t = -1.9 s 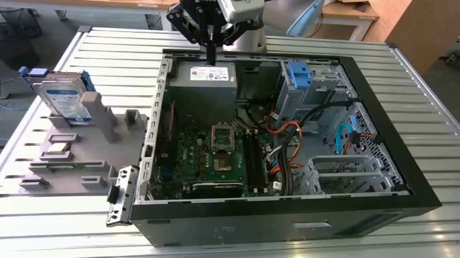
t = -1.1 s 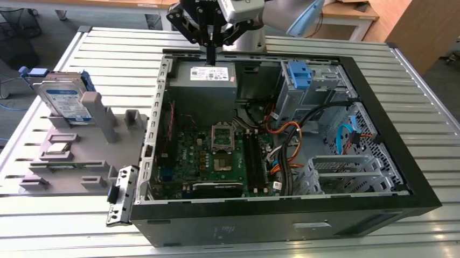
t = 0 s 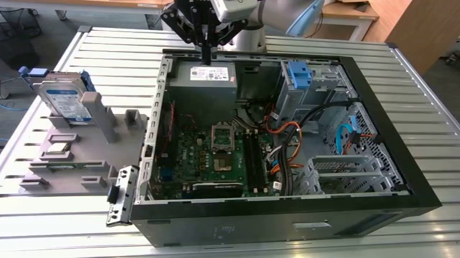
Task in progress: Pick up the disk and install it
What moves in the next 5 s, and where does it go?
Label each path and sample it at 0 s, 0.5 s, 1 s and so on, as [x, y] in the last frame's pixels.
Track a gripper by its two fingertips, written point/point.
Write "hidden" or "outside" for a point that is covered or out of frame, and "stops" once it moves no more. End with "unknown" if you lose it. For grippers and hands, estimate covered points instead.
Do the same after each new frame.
gripper: [209, 65]/[208, 65] [207, 65]/[207, 65] [207, 65]/[207, 65] [206, 65]/[205, 65] [202, 65]/[202, 65] [199, 65]/[198, 65] [195, 65]/[194, 65] [191, 65]/[190, 65] [187, 65]/[187, 65] [183, 65]/[183, 65] [179, 65]/[178, 65]

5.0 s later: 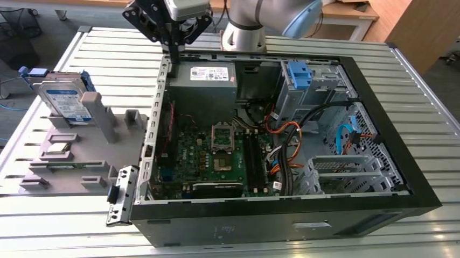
gripper: [179, 65]/[178, 65] [174, 65]/[174, 65] [171, 65]/[170, 65] [168, 65]/[168, 65] [166, 65]/[166, 65] [165, 65]/[165, 65] [164, 65]/[164, 65] stops

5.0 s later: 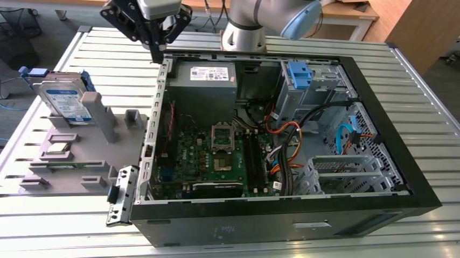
gripper: [161, 65]/[160, 65] [159, 65]/[159, 65] [157, 65]/[156, 65] [154, 65]/[154, 65] [150, 65]/[149, 65] [149, 65]/[148, 65] [148, 65]/[148, 65] [145, 65]/[145, 65] [145, 65]/[145, 65] [142, 65]/[142, 65] [138, 65]/[138, 65]

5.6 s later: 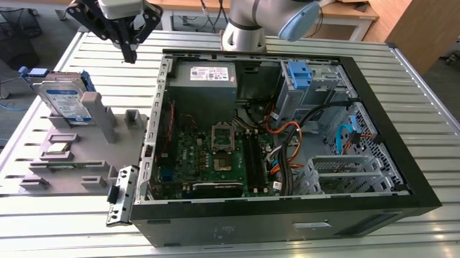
gripper: [134, 65]/[133, 65] [130, 65]/[129, 65] [126, 65]/[125, 65] [123, 65]/[122, 65] [120, 65]/[120, 65] [118, 65]/[117, 65] [116, 65]/[115, 65] [114, 65]/[114, 65] [112, 65]/[112, 65] [109, 65]/[109, 65] [106, 65]/[106, 65]

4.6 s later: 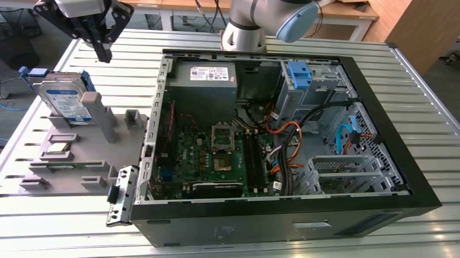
gripper: [109, 65]/[108, 65] [105, 65]/[105, 65] [102, 65]/[102, 65] [99, 65]/[99, 65] [95, 65]/[95, 65] [91, 66]/[91, 66] [87, 66]/[87, 66] [85, 66]/[85, 66] stops

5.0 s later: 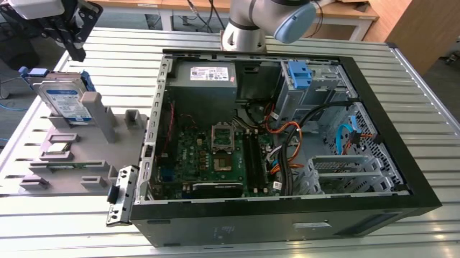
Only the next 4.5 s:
gripper: [82, 65]/[82, 65] [82, 65]/[82, 65] [80, 65]/[80, 65] [80, 65]/[79, 65] [79, 65]/[79, 65] [79, 65]/[79, 65] [78, 66]/[77, 66] [75, 66]/[75, 66] [72, 66]/[72, 66] [70, 66]/[69, 66]

